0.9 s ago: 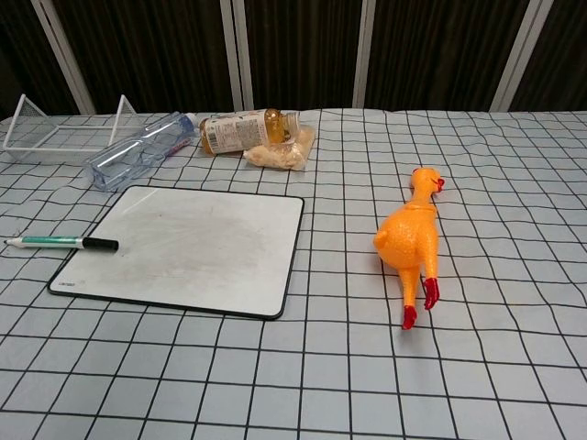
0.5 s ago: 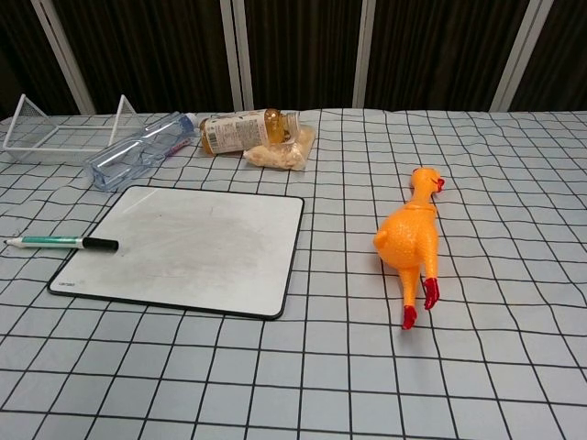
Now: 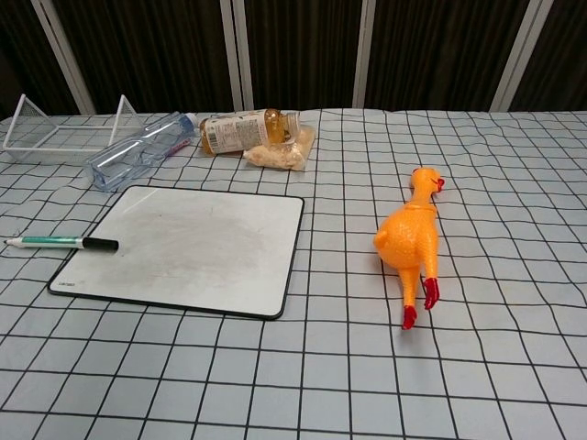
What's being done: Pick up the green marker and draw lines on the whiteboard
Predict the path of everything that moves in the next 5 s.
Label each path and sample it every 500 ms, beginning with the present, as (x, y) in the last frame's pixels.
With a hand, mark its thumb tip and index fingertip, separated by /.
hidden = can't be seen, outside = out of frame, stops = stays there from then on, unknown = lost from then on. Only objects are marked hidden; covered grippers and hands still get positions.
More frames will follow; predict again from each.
green marker with black cap: (62, 243) (62, 243) (62, 243) (61, 243) (72, 224) (142, 163) (206, 170) (229, 182) (233, 193) (205, 199) (178, 136)
robot hand with orange thumb: outside (6, 231)/(15, 202) (36, 242)/(45, 221) (54, 250)/(61, 234) (71, 233)/(74, 218) (140, 176)/(138, 160) (205, 184)/(200, 167) (228, 195)/(223, 179) (230, 206)/(227, 190) (201, 209)/(199, 193) (180, 147)/(174, 132)

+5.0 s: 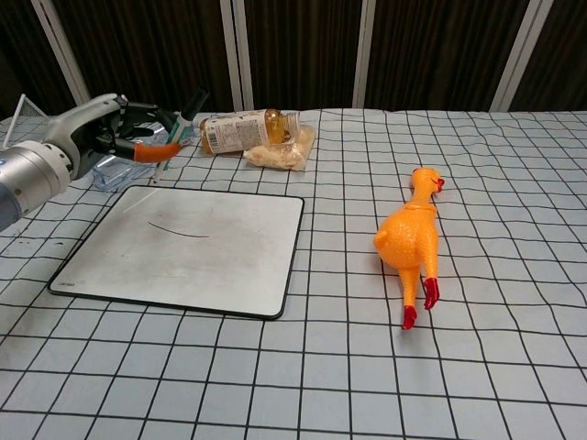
green marker with black cap: (178, 136) (231, 159) (260, 170) (266, 181) (247, 197) (186, 215) (142, 138) (131, 106) (89, 199) (74, 234) (72, 238)
robot hand with orange thumb: (180, 147)/(174, 132) (230, 170)/(225, 156) (259, 182)/(255, 168) (266, 192)/(262, 178) (246, 208)/(241, 194) (184, 226)/(180, 212) (144, 154)/(136, 135) (128, 120)/(129, 97) (84, 209)/(86, 191) (52, 241)/(71, 204) outside

